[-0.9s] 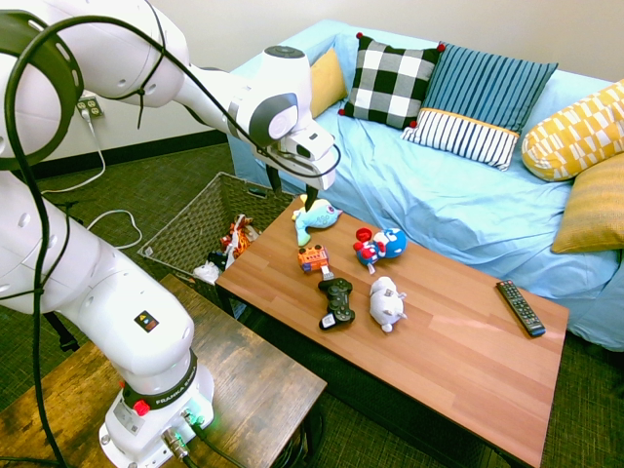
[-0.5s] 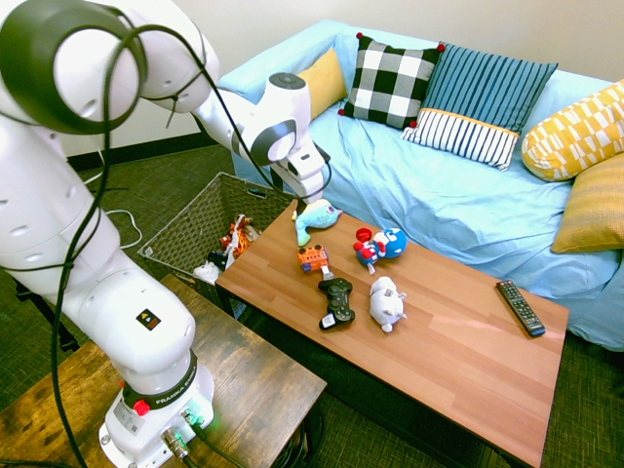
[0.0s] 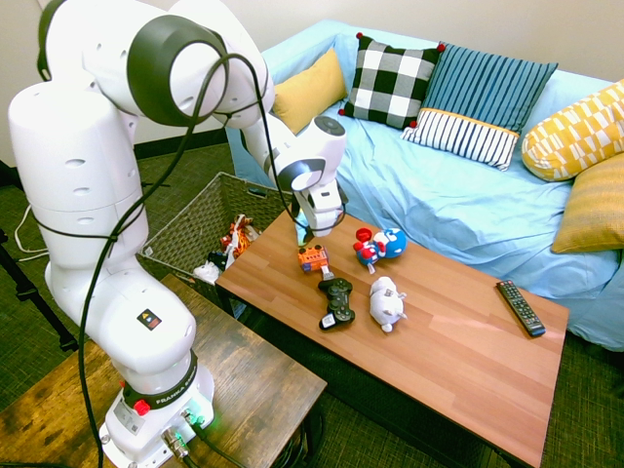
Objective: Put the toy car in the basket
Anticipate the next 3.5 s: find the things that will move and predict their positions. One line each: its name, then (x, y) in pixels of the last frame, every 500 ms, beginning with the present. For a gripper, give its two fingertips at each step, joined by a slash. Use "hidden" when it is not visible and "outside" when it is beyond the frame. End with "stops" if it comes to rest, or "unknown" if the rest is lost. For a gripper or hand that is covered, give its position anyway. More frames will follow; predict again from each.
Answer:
orange toy car: (313, 258) (313, 258) (313, 258) (313, 258) (313, 256) (286, 197) (252, 166) (232, 156)
gripper: (307, 240)/(297, 218) (312, 262)/(303, 240) (318, 266)/(309, 244) (318, 266)/(310, 248) (317, 263)/(312, 249) (308, 211)/(300, 198) (240, 158)/(230, 148) (236, 153)/(226, 144)

